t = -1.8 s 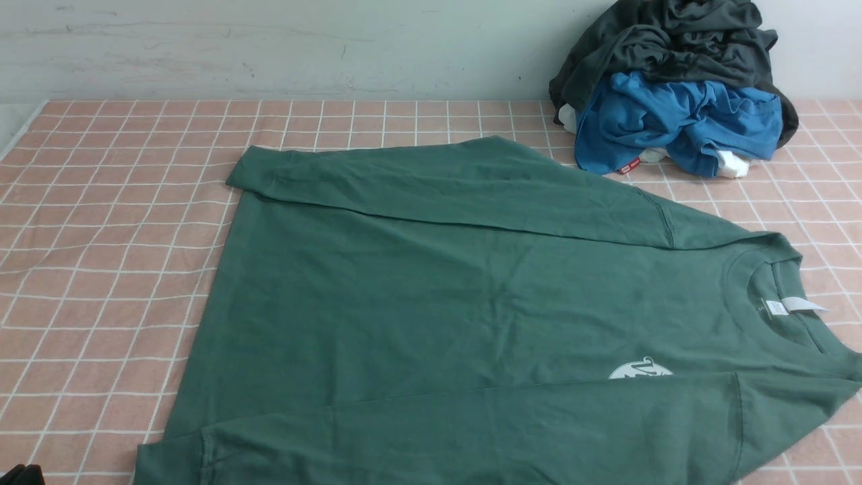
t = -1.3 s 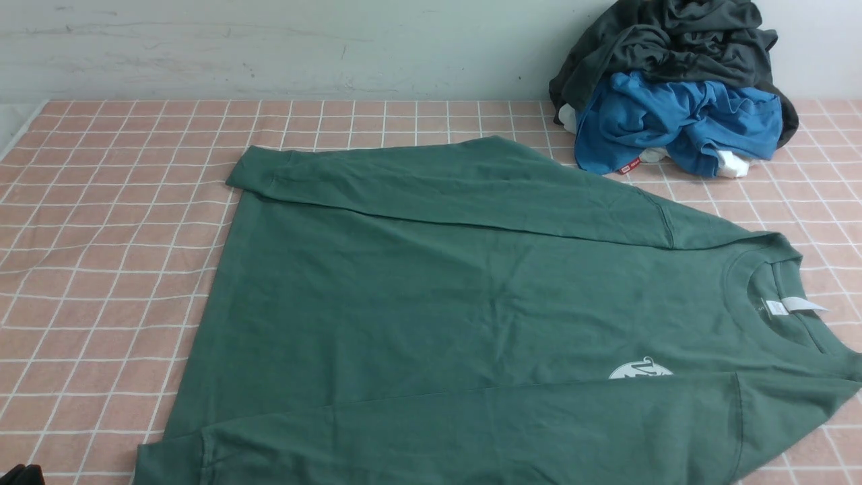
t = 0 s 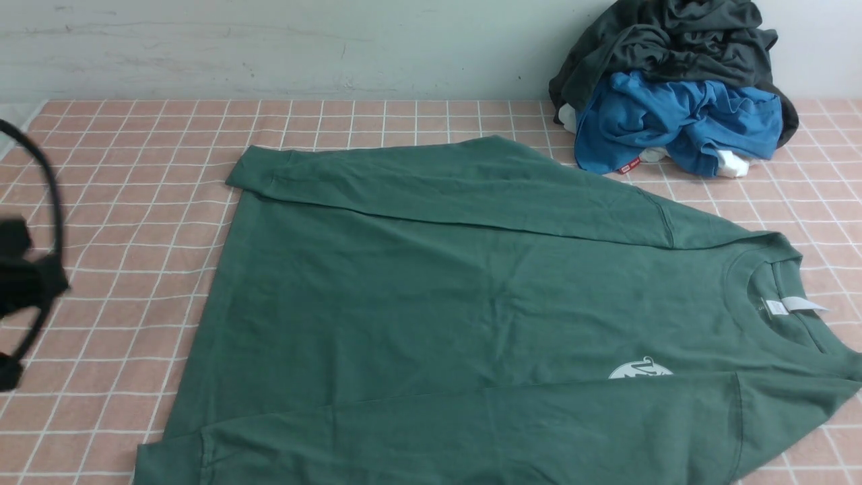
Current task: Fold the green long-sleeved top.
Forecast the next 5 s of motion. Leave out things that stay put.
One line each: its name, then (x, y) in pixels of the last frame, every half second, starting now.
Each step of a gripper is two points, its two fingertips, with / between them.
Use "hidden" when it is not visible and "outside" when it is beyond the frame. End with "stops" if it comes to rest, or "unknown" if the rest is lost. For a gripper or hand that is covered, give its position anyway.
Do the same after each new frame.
robot's left gripper: (27, 238)/(27, 238) (152, 434)/(192, 433) (137, 446)/(183, 438) (153, 456)/(160, 455) (139, 393)/(144, 392) (136, 440)/(166, 438) (140, 440)/(142, 440) (176, 221)/(177, 221) (221, 197)/(239, 200) (215, 172)/(244, 169) (240, 153)/(241, 153)
robot's right gripper: outside (766, 418)/(766, 418) (752, 400)/(752, 400) (749, 399)/(749, 399) (749, 399)/(749, 399) (744, 398)/(744, 398) (743, 398)/(743, 398) (744, 398)/(744, 398) (744, 397)/(744, 397) (746, 407)/(746, 407) (745, 395)/(745, 395)

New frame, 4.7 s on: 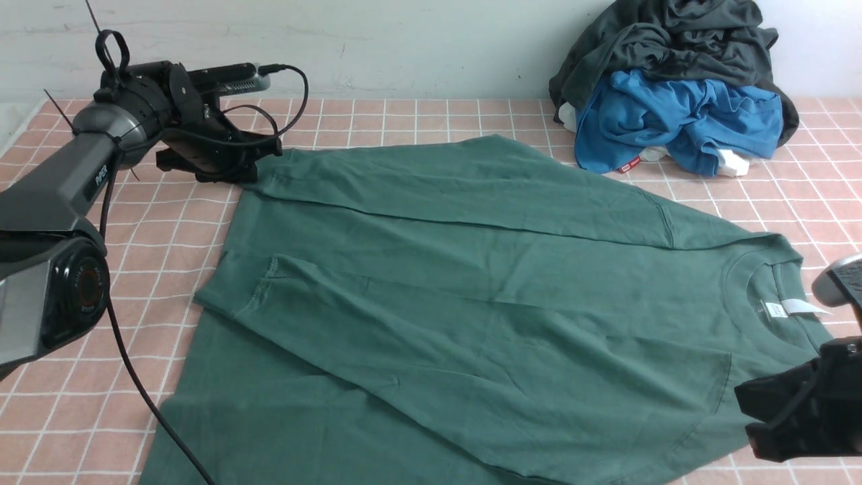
green long-sleeved top: (480, 330) (480, 329) (480, 336) (480, 339) (480, 339) (480, 339) (483, 338) (485, 325) (485, 296) (487, 270) (488, 252)
robot's left gripper: (241, 174)/(255, 173) (223, 109)/(223, 109) (173, 295)/(174, 295) (146, 354)/(189, 360) outside (153, 473)/(154, 474) (168, 461)/(169, 462) (176, 462)/(177, 463) (166, 229)/(167, 230) (237, 159)/(242, 160) (267, 130)/(302, 137)
robot's right gripper: (747, 399)/(747, 399) (742, 393)/(742, 393) (742, 392)/(742, 392) (738, 398)/(738, 398) (726, 408)/(726, 408) (701, 413)/(702, 413) outside/(704, 441) (694, 443)/(694, 436) (705, 255)/(707, 252) (626, 190)/(634, 180) (641, 225)/(661, 215)

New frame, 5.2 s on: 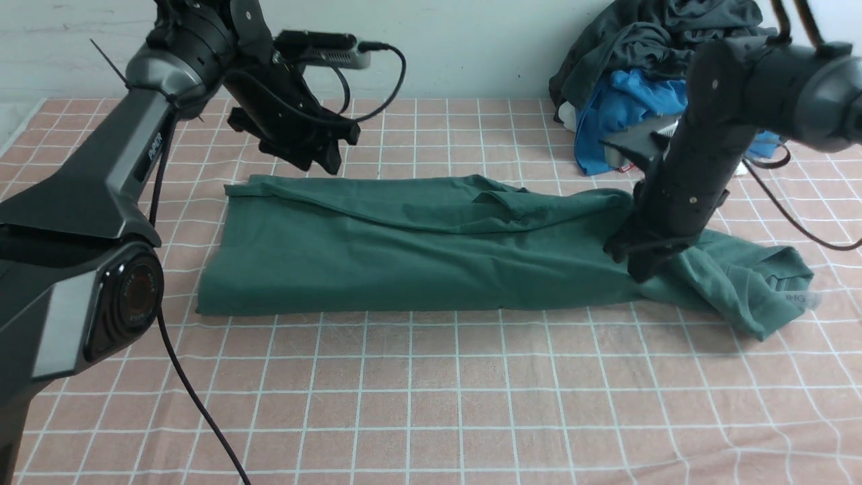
green long-sleeved top: (488, 252) (488, 250) (488, 249) (488, 248) (488, 248) (488, 248) (488, 248) (491, 243) (463, 231) (397, 229) (393, 237)
robot's left gripper: (311, 165)/(334, 168) (333, 199)/(345, 201) (327, 194)/(339, 196) (271, 70)/(286, 73) (110, 242)/(127, 247) (101, 397)/(101, 397) (117, 380)/(117, 380) (117, 381)/(117, 381) (128, 377)/(128, 377) (139, 385)/(139, 385) (50, 356)/(50, 356)
robot's right gripper: (637, 275)/(639, 275) (777, 169)/(777, 169) (534, 234)/(535, 234) (577, 142)/(591, 139) (724, 235)/(760, 233) (791, 279)/(842, 282) (769, 284)/(786, 286) (861, 223)/outside (612, 10)/(613, 10) (258, 182)/(261, 180) (291, 39)/(315, 27)

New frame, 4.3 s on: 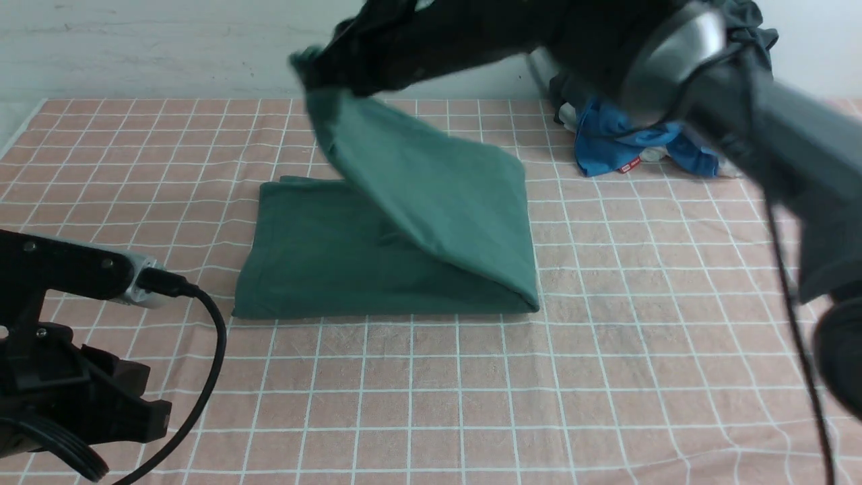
green long-sleeved top: (399, 226) (395, 234) (390, 242) (387, 249) stops
robot's left gripper: (138, 378)/(138, 378) (97, 357)/(97, 357) (40, 379)/(40, 379) (42, 381)/(42, 381) (42, 381)/(42, 381) (45, 383)/(45, 383) (47, 388)/(47, 388) (49, 420)/(49, 420) (29, 463)/(29, 463) outside outside
robot's right gripper: (313, 81)/(314, 81) (228, 139)/(253, 126) outside (836, 168)/(836, 167) (777, 413)/(777, 412) outside outside stops

